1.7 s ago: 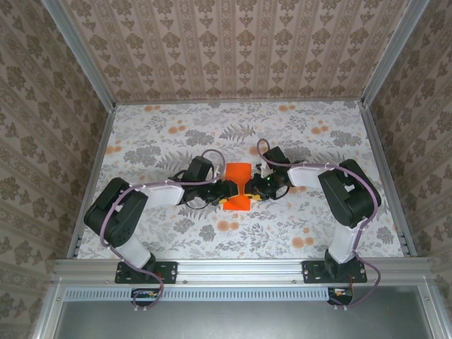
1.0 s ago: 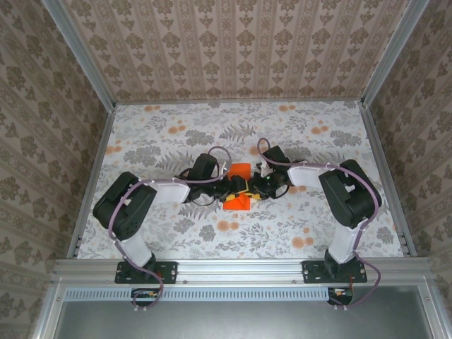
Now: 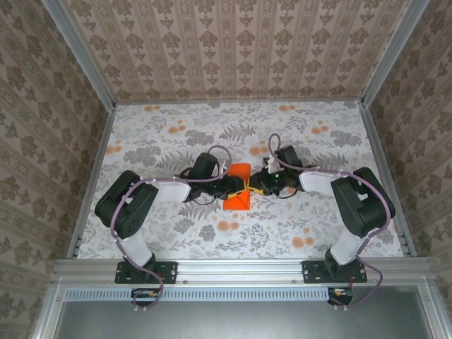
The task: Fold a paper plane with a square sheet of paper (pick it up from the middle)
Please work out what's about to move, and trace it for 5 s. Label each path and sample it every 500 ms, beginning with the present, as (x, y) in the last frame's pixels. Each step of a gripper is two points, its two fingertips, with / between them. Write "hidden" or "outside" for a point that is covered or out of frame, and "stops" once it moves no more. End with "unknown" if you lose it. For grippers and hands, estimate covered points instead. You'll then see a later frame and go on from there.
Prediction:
robot's left gripper: (240, 192)/(245, 188) (239, 192)/(245, 189) (237, 188)/(241, 186) (238, 183)/(241, 182) (238, 187)/(240, 186) (238, 189)/(241, 187) (238, 189)/(241, 188) (238, 189)/(240, 188) (237, 191)/(240, 190) (236, 192)/(238, 191) (236, 193)/(237, 192)

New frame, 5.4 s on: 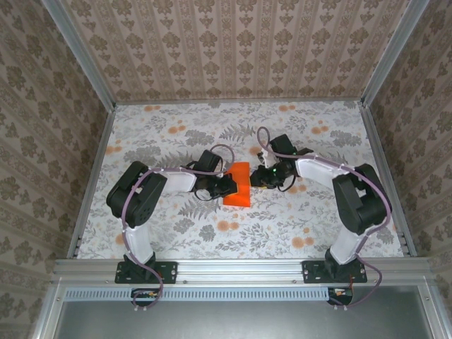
robot's right gripper: (250, 186)/(254, 186) (244, 202)/(244, 202) (240, 200)/(240, 200) (241, 202)/(241, 202) (243, 204)/(243, 204) (240, 200)/(241, 200) (248, 207)/(248, 207) (244, 198)/(244, 198) (244, 202)/(245, 202) stops

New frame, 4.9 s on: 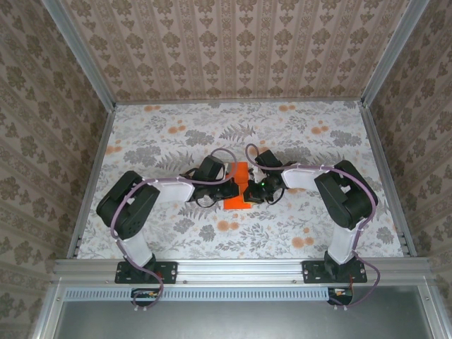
robot's left gripper: (238, 193)/(238, 193) (239, 196)/(239, 196) (221, 186)/(221, 186) (230, 184)/(231, 184) (230, 187)/(230, 187) (227, 182)/(227, 182) (233, 190)/(233, 190) (232, 190)/(232, 190) (232, 190)/(232, 190) (221, 177)/(233, 171) (210, 184)/(226, 174)
robot's right gripper: (245, 202)/(245, 202) (245, 202)/(245, 202) (245, 203)/(245, 203) (245, 203)/(245, 203) (245, 203)/(245, 203) (245, 203)/(245, 203) (244, 205)/(244, 205) (240, 203)/(240, 203) (252, 213)/(252, 213) (243, 182)/(251, 184) (239, 179)/(246, 180)

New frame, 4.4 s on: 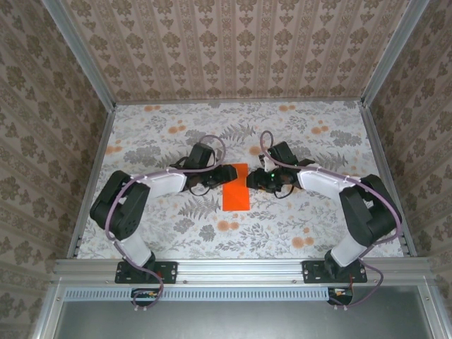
orange folded paper: (236, 187) (236, 187) (236, 187) (236, 187) (236, 187) (236, 187) (237, 186) (236, 183) (232, 178) (210, 172) (187, 167)
robot's left gripper: (226, 181)/(235, 176) (210, 183)/(227, 173) (211, 185)/(228, 175) (214, 186)/(231, 177) (215, 187)/(232, 177) (221, 189)/(234, 181) (226, 190)/(233, 185) (233, 184)/(235, 183) (228, 175)/(228, 175) (193, 156)/(193, 156) (194, 167)/(194, 167)
robot's right gripper: (246, 186)/(254, 188) (240, 179)/(248, 181) (238, 183)/(246, 185) (239, 186)/(245, 187) (241, 186)/(247, 186) (245, 186)/(245, 186) (248, 182)/(248, 182) (248, 181)/(253, 181) (272, 156)/(287, 160) (284, 154)/(303, 161) (291, 156)/(310, 164)

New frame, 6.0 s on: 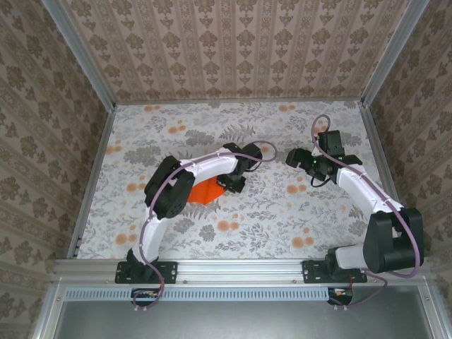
orange folded paper: (204, 183) (207, 183) (210, 183) (217, 183) (225, 182) (225, 185) (225, 185) (231, 187) stops
robot's left gripper: (225, 187)/(229, 189) (227, 187)/(237, 190) (228, 188)/(232, 189) (229, 188)/(230, 189) (226, 157)/(235, 156) (181, 178)/(200, 170) (174, 180)/(195, 170) (180, 177)/(200, 168) (215, 183)/(231, 178) (223, 186)/(234, 183) (221, 187)/(233, 184)
robot's right gripper: (290, 160)/(308, 169) (286, 162)/(303, 171) (273, 166)/(281, 172) (245, 178)/(247, 179) (255, 169)/(260, 172) (226, 176)/(232, 178) (212, 196)/(219, 197) (225, 204)/(234, 201) (242, 186)/(258, 190) (245, 188)/(259, 195) (245, 195)/(256, 200)

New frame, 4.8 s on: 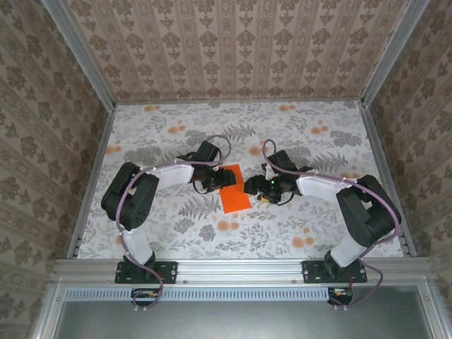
robot's left gripper: (221, 187)/(233, 184) (221, 187)/(233, 184) (221, 187)/(233, 184) (221, 187)/(233, 184) (221, 187)/(233, 184) (221, 187)/(233, 184) (221, 187)/(232, 184) (221, 187)/(232, 184) (218, 181)/(226, 178) stops
robot's right gripper: (245, 192)/(258, 198) (245, 200)/(253, 204) (241, 202)/(248, 205) (239, 199)/(245, 202) (236, 195)/(243, 200) (235, 193)/(243, 198) (239, 198)/(244, 201) (246, 201)/(248, 203) (248, 204)/(248, 204) (248, 202)/(248, 202) (240, 197)/(240, 197)

